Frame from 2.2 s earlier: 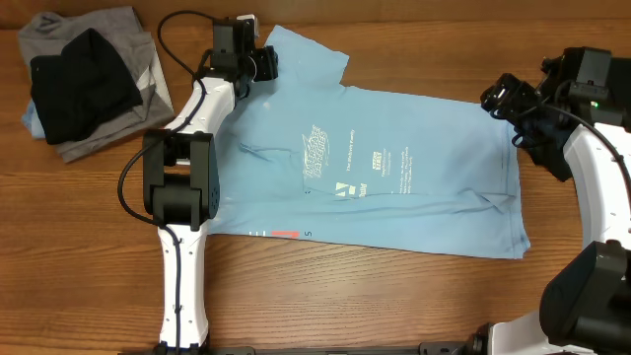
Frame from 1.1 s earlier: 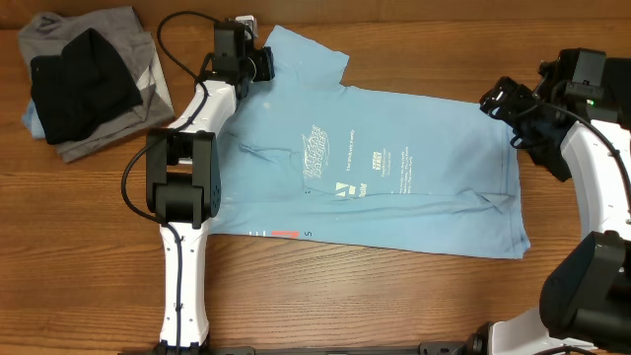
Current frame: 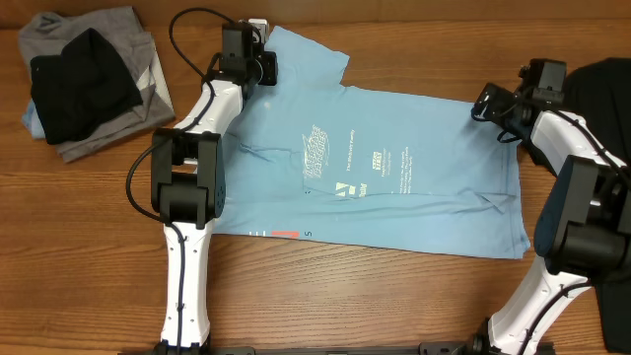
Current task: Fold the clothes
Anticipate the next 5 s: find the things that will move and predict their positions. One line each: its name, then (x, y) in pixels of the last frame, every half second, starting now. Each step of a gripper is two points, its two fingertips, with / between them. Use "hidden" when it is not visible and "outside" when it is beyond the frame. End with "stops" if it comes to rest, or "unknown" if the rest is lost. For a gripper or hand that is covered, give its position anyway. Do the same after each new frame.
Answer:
light blue printed t-shirt: (357, 166) (357, 166) (357, 166) (357, 166) (357, 167) (353, 179) (350, 189) (347, 197) (343, 202) stops
robot's left gripper: (267, 58)/(268, 58) (267, 59)/(268, 59) (267, 59)/(268, 59) (266, 64)/(267, 64) (256, 50)/(256, 50) (228, 90)/(229, 90) (214, 120)/(214, 120) (212, 140)/(212, 140) (209, 153)/(209, 153) (214, 176)/(214, 176) (201, 197)/(225, 193)
robot's right gripper: (480, 104)/(517, 122) (480, 107)/(517, 125) (489, 113)/(509, 123) (502, 123)/(502, 123) (513, 121)/(513, 121) (517, 142)/(517, 142) (514, 160)/(514, 160) (528, 167)/(528, 167) (517, 193)/(517, 193) (514, 200)/(514, 200) (494, 191)/(532, 227)

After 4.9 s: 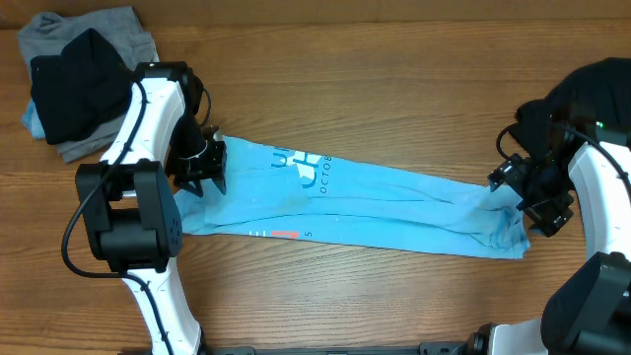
light blue printed t-shirt: (342, 205) (342, 205) (339, 206) (336, 208) (314, 207) (290, 207) (281, 208) (277, 208) (282, 209) (291, 209) (298, 210)
robot's left gripper: (203, 195)/(224, 191) (228, 182)/(234, 180) (277, 188)/(277, 188) (272, 208)/(272, 208) (232, 214)/(232, 214) (192, 220)/(192, 220) (171, 212)/(173, 211) (143, 212)/(180, 182) stops
robot's right gripper: (494, 192)/(532, 227) (500, 195)/(518, 212) (475, 198)/(479, 201) (464, 222)/(467, 224) (466, 225)/(468, 227) (464, 213)/(468, 217) (471, 172)/(499, 192) (479, 178)/(517, 209) (430, 218)/(465, 243) (444, 228)/(445, 229) (483, 216)/(483, 217)

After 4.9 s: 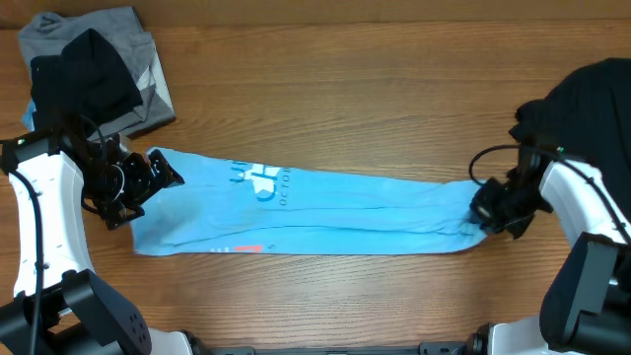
light blue printed t-shirt: (298, 210) (298, 209) (279, 209) (266, 209) stops
robot's left gripper: (145, 212)/(182, 182) (145, 212)/(182, 182) (145, 212)/(182, 182) (145, 213)/(182, 182) (146, 213)/(182, 182) (146, 214)/(183, 183) (146, 214)/(183, 184) (146, 215)/(183, 184) (144, 208)/(181, 178) (146, 198)/(182, 174) (144, 199)/(179, 178)
robot's right gripper: (478, 223)/(478, 223) (459, 209)/(460, 210) (398, 198)/(398, 198) (336, 208)/(336, 208) (294, 218)/(311, 221) (287, 200)/(322, 207) (292, 208)/(300, 209) (302, 199)/(303, 199) (333, 178)/(338, 180) (377, 139)/(430, 151) (371, 184)/(420, 194)

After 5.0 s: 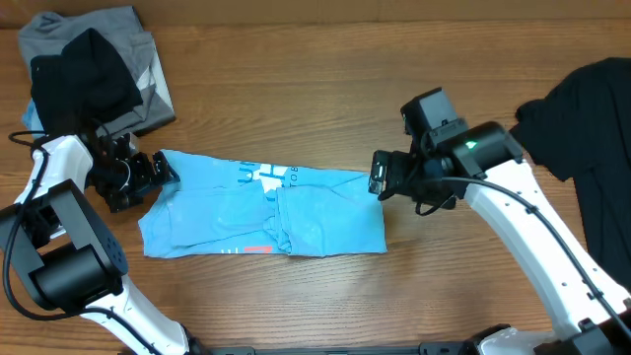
light blue printed t-shirt: (262, 209) (262, 209) (264, 210) (249, 208) (278, 210) (306, 212) stops
robot's left gripper: (144, 199)/(179, 178) (164, 209)/(195, 194) (181, 211)/(181, 211) (162, 193)/(163, 193) (233, 174)/(233, 174) (304, 177)/(305, 177) (316, 178)/(329, 178) (308, 176)/(322, 175) (201, 172)/(228, 162) (199, 185)/(227, 176) (198, 185)/(227, 175)
robot's right gripper: (371, 184)/(420, 194) (364, 189)/(410, 199) (364, 189)/(411, 200) (354, 199)/(396, 208) (339, 213)/(377, 224) (335, 211)/(371, 223) (332, 210)/(367, 223) (382, 168)/(419, 190) (316, 196)/(359, 213) (299, 207)/(341, 226) (332, 228)/(335, 230)

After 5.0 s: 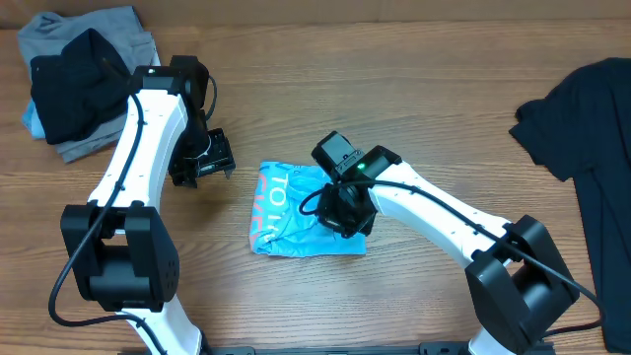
light blue printed t-shirt: (309, 210) (314, 213) (317, 216) (317, 216) (317, 216) (317, 216) (317, 216) (317, 216) (317, 216) (319, 217) (323, 219)
robot's right gripper: (332, 228)/(335, 230) (348, 241)/(383, 251) (301, 188)/(348, 198) (295, 194)/(340, 200) (301, 196)/(344, 184) (294, 212)/(324, 199) (322, 209)/(322, 209) (312, 212)/(332, 203) (314, 210)/(315, 210) (345, 226)/(346, 226) (366, 240)/(383, 237)

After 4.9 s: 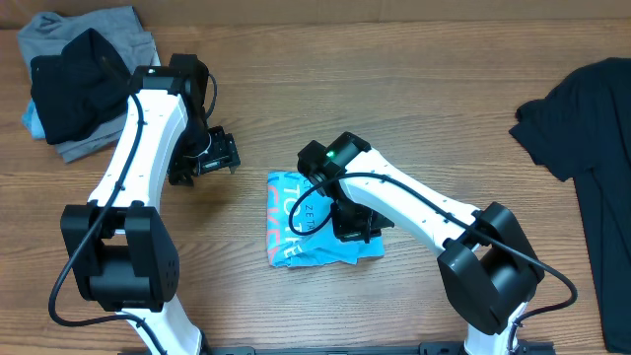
robot's left gripper: (195, 184)/(232, 171) (194, 184)/(232, 170) (195, 183)/(232, 170) (195, 183)/(233, 170) (194, 183)/(233, 169) (210, 180)/(237, 170) (305, 200)/(305, 200) (301, 252)/(301, 252) (295, 267)/(295, 267) (278, 227)/(297, 227) (236, 214)/(281, 205)
robot's right gripper: (373, 238)/(373, 238) (363, 237)/(401, 233) (319, 214)/(337, 212) (384, 249)/(384, 249) (406, 237)/(409, 238) (365, 188)/(377, 190) (371, 222)/(371, 222) (364, 230)/(365, 230) (376, 230)/(376, 230) (381, 189)/(416, 199) (378, 182)/(426, 196)

